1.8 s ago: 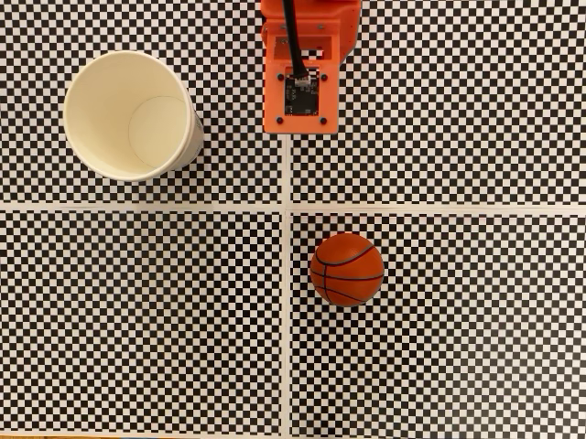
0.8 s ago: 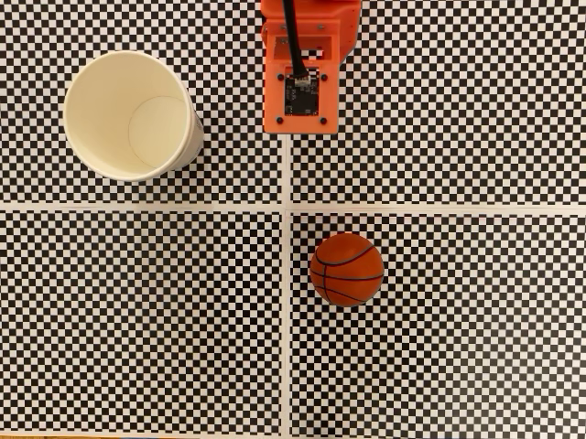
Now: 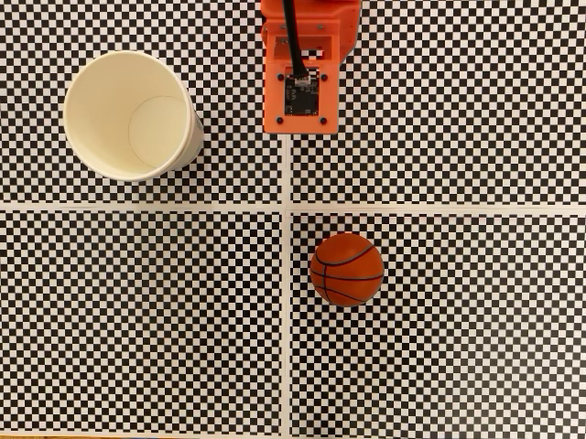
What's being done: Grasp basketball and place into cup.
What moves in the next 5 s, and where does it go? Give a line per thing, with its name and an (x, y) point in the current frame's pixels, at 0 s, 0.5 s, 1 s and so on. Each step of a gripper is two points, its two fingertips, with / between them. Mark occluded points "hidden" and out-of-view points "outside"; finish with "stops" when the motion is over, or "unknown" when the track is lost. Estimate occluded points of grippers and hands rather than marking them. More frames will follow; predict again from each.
orange robot gripper: (297, 112)/(313, 112) (297, 110)/(313, 110) (308, 102)/(326, 103) (323, 132)/(354, 135) (336, 205)/(395, 213) (310, 227)/(399, 239) (284, 249)/(404, 265) (283, 256)/(405, 273) (279, 257)/(399, 275) (273, 258)/(393, 277) (264, 257)/(383, 277)

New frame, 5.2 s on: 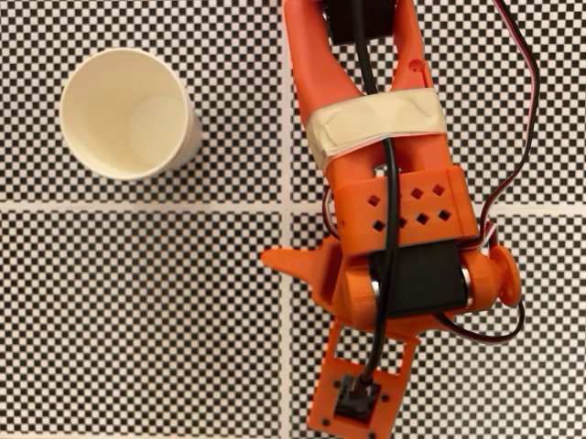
small orange basketball: (347, 269) (347, 269) (347, 269) (347, 269) (347, 269) (351, 270) (358, 269) (325, 239) (264, 190) (206, 145) (157, 117)
orange robot gripper: (260, 256)/(378, 277) (271, 261)/(385, 282) (277, 258)/(387, 282) (288, 257)/(387, 281) (301, 258)/(386, 280) (313, 259)/(383, 281) (322, 259)/(388, 282) (286, 226)/(356, 253) (220, 173)/(297, 204) (158, 124)/(239, 160) (112, 92)/(188, 136)

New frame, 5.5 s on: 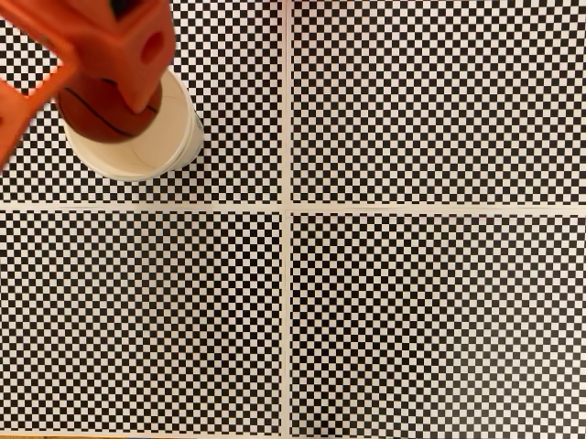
small orange basketball: (109, 90) (105, 101) (103, 106) (102, 107) (154, 124) (149, 130) stops
orange robot gripper: (66, 61)/(137, 112) (63, 73)/(134, 125) (62, 80)/(137, 132) (60, 82)/(143, 138) (60, 80)/(143, 149) (75, 92)/(166, 150) (201, 85)/(301, 111) (250, 43)/(331, 51) (272, 54)/(326, 61) (295, 66)/(320, 70) (299, 124)/(321, 126)

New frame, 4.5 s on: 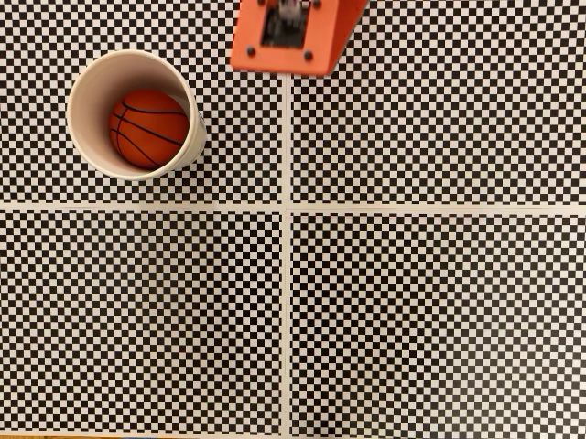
orange robot gripper: (295, 66)/(320, 70) (299, 124)/(321, 126) (294, 153)/(317, 155) (296, 153)/(318, 155) (302, 146)/(326, 147) (302, 126)/(322, 128) (300, 112)/(319, 112) stops

